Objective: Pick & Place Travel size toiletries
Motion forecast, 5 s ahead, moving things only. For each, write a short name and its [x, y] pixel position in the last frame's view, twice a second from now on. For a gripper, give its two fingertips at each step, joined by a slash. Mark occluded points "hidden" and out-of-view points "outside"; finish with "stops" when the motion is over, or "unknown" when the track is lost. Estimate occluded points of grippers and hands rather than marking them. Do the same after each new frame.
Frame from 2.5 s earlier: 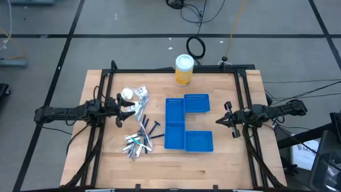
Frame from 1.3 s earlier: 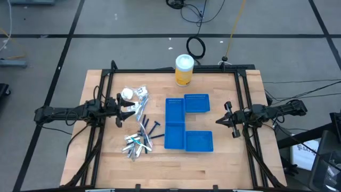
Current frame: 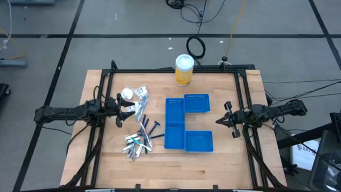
bag of white cotton pads: [127, 94] [127, 94] [127, 94] [127, 94] [127, 94] hidden hidden hidden [151, 89] [164, 103] [170, 106]
robot's left gripper: [136, 104]/[136, 112] [136, 104]/[136, 112] [135, 103]/[135, 111] [135, 100]/[136, 105] [128, 94]/[132, 98] [122, 96]/[129, 97] [122, 95]/[129, 96] [127, 93]/[127, 93] [148, 89]/[148, 89] [163, 107]/[163, 107] [169, 108]/[170, 108]

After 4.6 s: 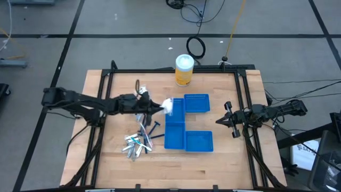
clear bag with white label: [141, 92] [141, 92] [141, 92] [141, 92] hidden hidden hidden hidden [164, 95] [177, 108] [176, 110]
robot's left gripper: [165, 108]/[165, 108] [169, 108]/[169, 109] [173, 107]/[174, 109] [173, 101]/[177, 108] [147, 94]/[152, 99] [141, 92]/[146, 95] [140, 94]/[144, 96] [145, 94]/[145, 94] [164, 98]/[164, 98] [174, 112]/[174, 112] [174, 114]/[174, 114]

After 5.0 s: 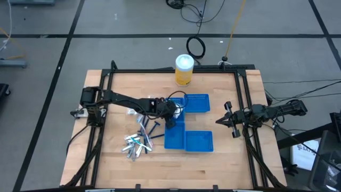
clear bag of small toiletries: [134, 108] [134, 108] [134, 108] [134, 108] [133, 108] [140, 103] [156, 103] [172, 109] stops
robot's left gripper: [174, 114]/[174, 114] [172, 112]/[175, 117] [156, 100]/[162, 108] [133, 105]/[139, 111] [128, 108]/[133, 111] [135, 104]/[136, 105] [163, 100]/[163, 100] [171, 109]/[172, 109] [170, 109]/[171, 111] [168, 99]/[173, 106] [138, 94]/[147, 100]

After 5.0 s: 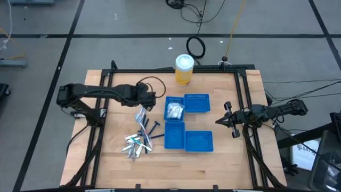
wrapped blue toothbrush: [141, 108] [139, 107] [137, 107] [135, 106] [135, 105] [143, 102] [164, 94] [166, 94] [166, 93] [169, 97] [172, 99]
robot's left gripper: [138, 94]/[147, 100] [139, 101]/[147, 105] [134, 105]/[142, 108] [129, 105]/[135, 107] [135, 104]/[135, 104] [145, 98]/[145, 98] [166, 94]/[166, 95] [170, 95]/[170, 95] [170, 92]/[170, 93] [172, 98]/[172, 98] [175, 103]/[175, 103]
robot's right gripper: [215, 123]/[215, 123] [215, 123]/[215, 123] [215, 123]/[215, 123] [215, 123]/[215, 123] [215, 123]/[215, 123] [215, 123]/[215, 123] [215, 123]/[215, 123] [216, 122]/[216, 122] [218, 117]/[218, 117] [219, 97]/[219, 97] [204, 103]/[204, 101]

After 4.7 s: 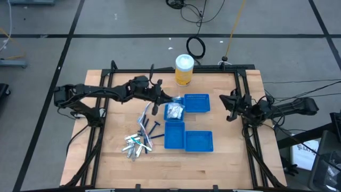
wrapped blue toothbrush: [171, 99] [172, 99] [173, 99] [174, 99] [185, 98] [195, 98] [205, 97] [201, 100] stops
robot's left gripper: [174, 100]/[174, 100] [175, 101]/[175, 102] [175, 101]/[175, 101] [175, 101]/[175, 102] [176, 94]/[176, 101] [169, 87]/[173, 97] [168, 86]/[172, 96] [167, 88]/[170, 97] [166, 89]/[170, 98] [166, 89]/[170, 98] [151, 97]/[156, 104]
robot's right gripper: [217, 98]/[217, 98] [194, 104]/[195, 98] [177, 102]/[179, 95] [175, 98]/[176, 96] [176, 97]/[176, 96] [195, 94]/[195, 93] [201, 99]/[201, 98] [194, 100]/[195, 96] [194, 102]/[197, 94] [197, 98]/[201, 91] [196, 99]/[199, 91]

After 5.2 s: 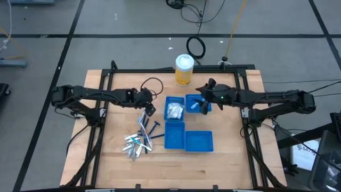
wrapped blue and white toothbrush: [144, 111] [144, 111] [144, 113] [143, 113] [152, 100] [176, 99] [183, 100] [185, 100] [187, 101] [193, 100] [199, 99]
robot's left gripper: [147, 100]/[153, 106] [140, 108]/[147, 112] [139, 112]/[146, 116] [142, 114]/[142, 114] [147, 102]/[147, 102] [177, 101]/[177, 101] [185, 103]/[185, 103] [185, 103]/[185, 104] [185, 102]/[185, 104] [177, 94]/[179, 100] [167, 91]/[170, 97]
robot's right gripper: [193, 98]/[196, 90] [194, 97]/[197, 88] [195, 96]/[198, 87] [195, 96]/[198, 87] [195, 96]/[199, 88] [193, 103]/[195, 94] [186, 106]/[187, 98] [186, 105]/[186, 100] [186, 102]/[186, 101] [191, 96]/[191, 96] [203, 101]/[203, 101]

